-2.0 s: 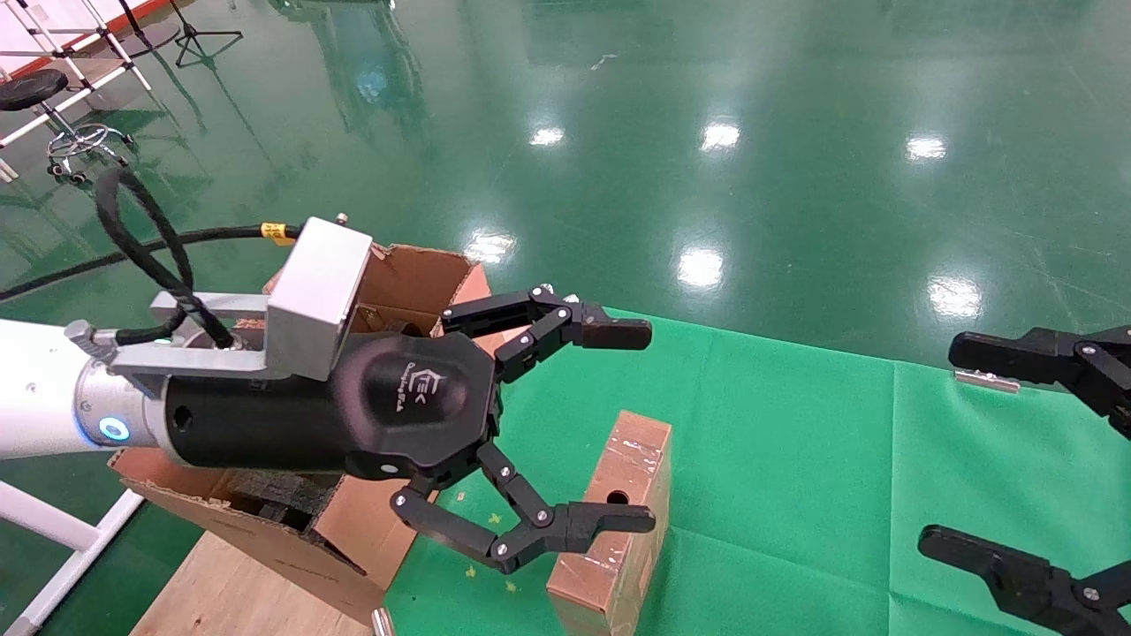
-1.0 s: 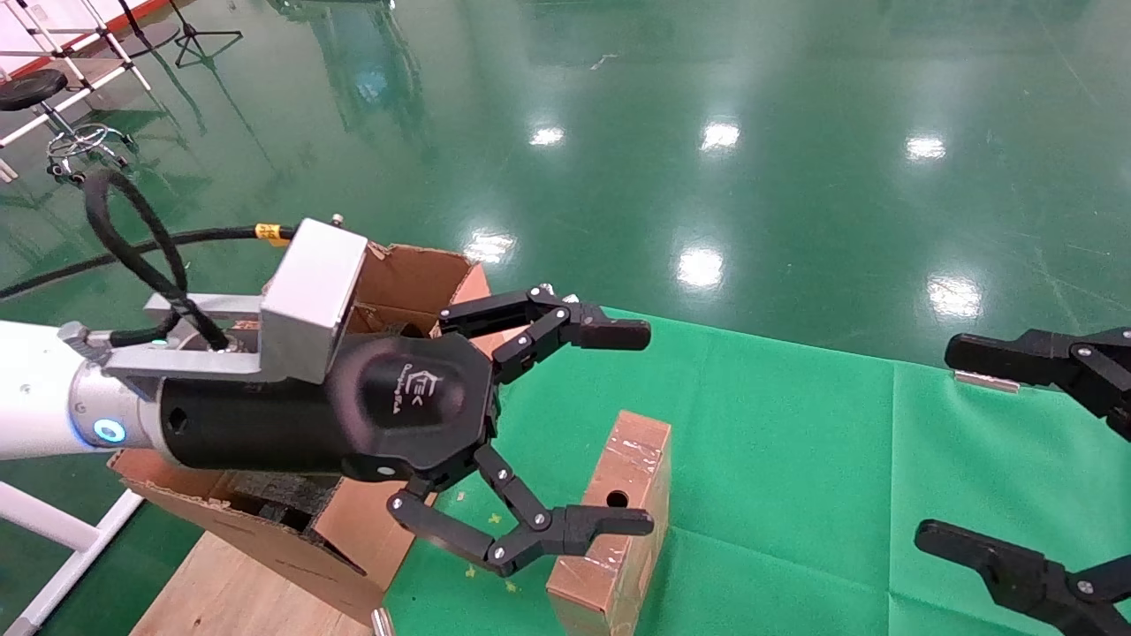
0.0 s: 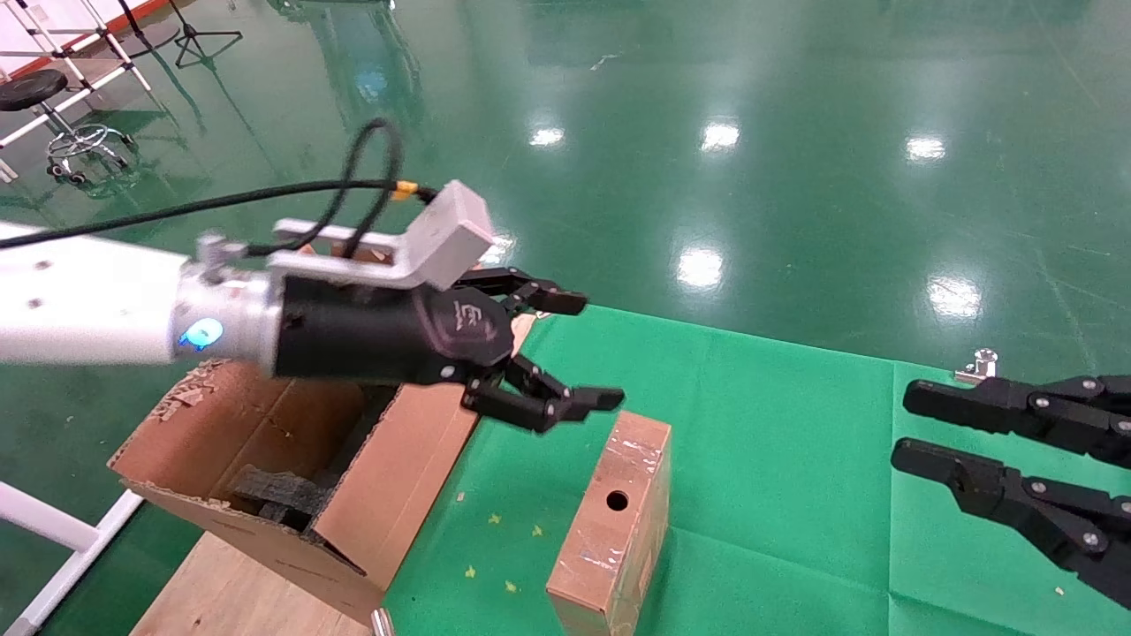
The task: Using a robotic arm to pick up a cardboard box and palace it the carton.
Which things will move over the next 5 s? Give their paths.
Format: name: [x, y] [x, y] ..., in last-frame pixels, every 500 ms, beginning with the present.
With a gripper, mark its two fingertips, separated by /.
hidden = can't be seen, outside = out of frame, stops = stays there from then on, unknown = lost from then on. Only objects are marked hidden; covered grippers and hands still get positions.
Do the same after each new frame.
small brown cardboard box: [611, 539] [611, 539] [611, 539] [611, 538] [610, 538] [611, 539] [611, 539] [610, 537] [604, 396] [367, 221] [269, 308]
robot's left gripper: [617, 443]/[599, 358] [655, 452]/[617, 380] [674, 539]/[630, 458] [671, 573]/[618, 495] [675, 576]/[620, 500] [680, 592]/[627, 512] [679, 589]/[630, 516] [674, 569]/[641, 521] [606, 329]/[591, 312] [373, 197]/[360, 183] [290, 312]/[278, 300]

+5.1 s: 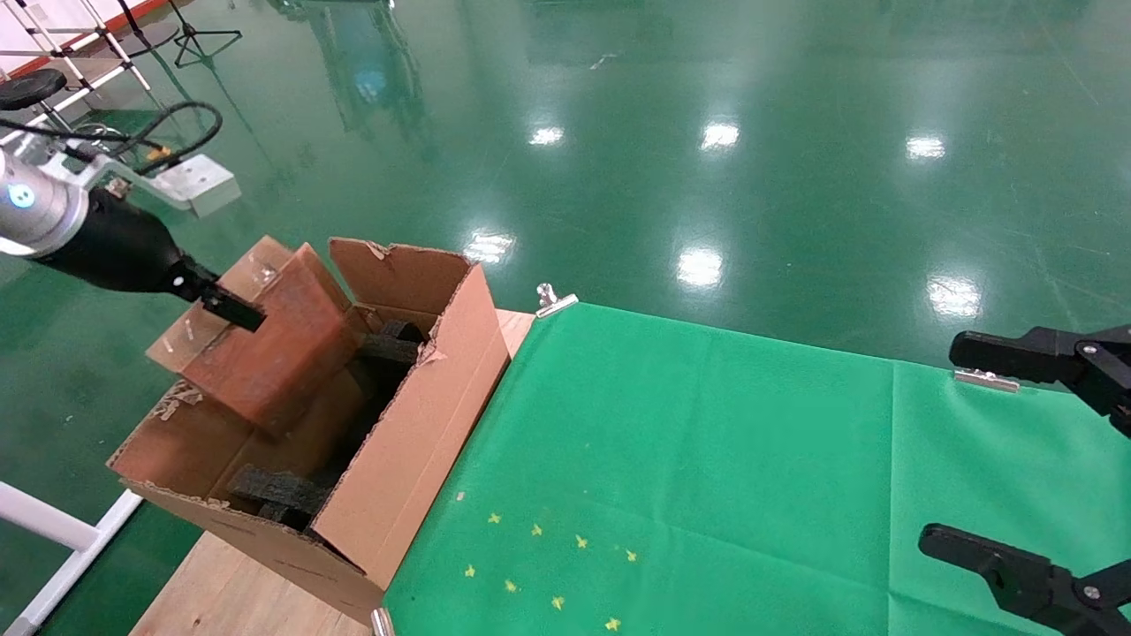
small brown cardboard box: [256, 339] [260, 366] [269, 394] [271, 393] [307, 418] [330, 436] stops
robot's left gripper: [284, 322]/[272, 311] [276, 356]/[264, 346] [278, 381]/[266, 373] [275, 376]/[260, 367] [288, 368]/[261, 352] [342, 286]/[301, 259] [389, 288]/[347, 256] [503, 327]/[470, 286] [587, 369]/[563, 310] [635, 439]/[624, 339] [635, 569]/[647, 399]

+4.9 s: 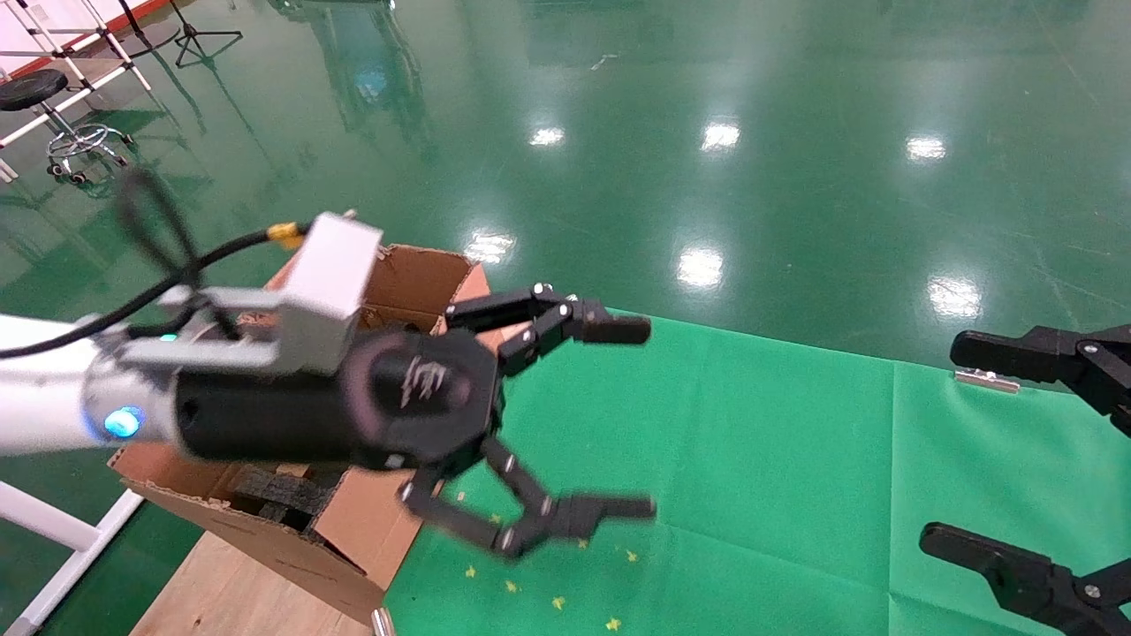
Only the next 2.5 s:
robot's left gripper: [638, 547]/[646, 388] [634, 577]/[647, 403] [635, 563]/[647, 396] stops

